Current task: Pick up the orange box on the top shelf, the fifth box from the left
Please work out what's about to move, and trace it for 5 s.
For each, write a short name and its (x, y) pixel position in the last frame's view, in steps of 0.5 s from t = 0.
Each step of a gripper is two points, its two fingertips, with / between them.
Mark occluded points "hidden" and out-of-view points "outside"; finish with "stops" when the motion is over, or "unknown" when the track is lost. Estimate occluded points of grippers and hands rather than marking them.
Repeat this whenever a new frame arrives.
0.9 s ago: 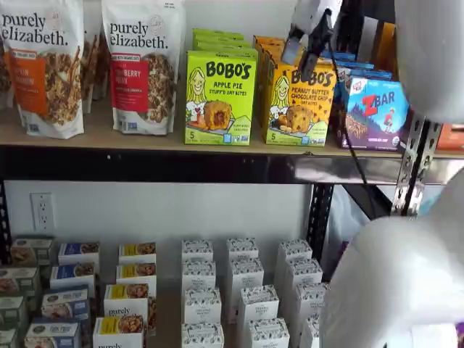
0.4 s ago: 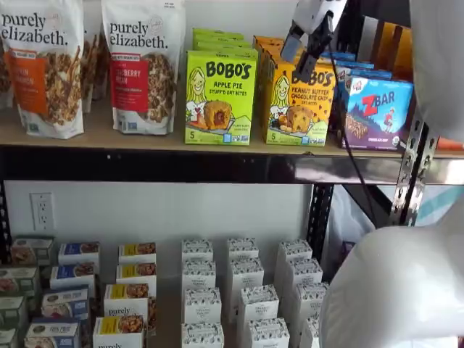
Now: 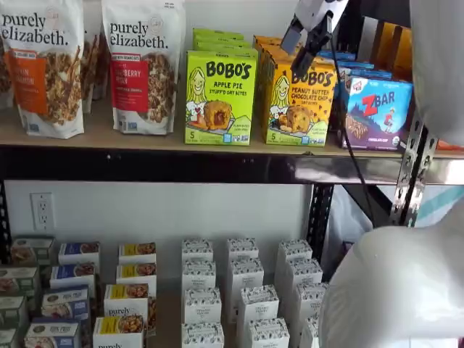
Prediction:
robot gripper: (286, 52)/(298, 76) (293, 46)/(303, 71) (301, 48)/(311, 73) (306, 57)/(318, 82) (306, 64)/(319, 89) (306, 69)/(318, 94) (305, 74)/(318, 100) (306, 75)/(316, 100) stops

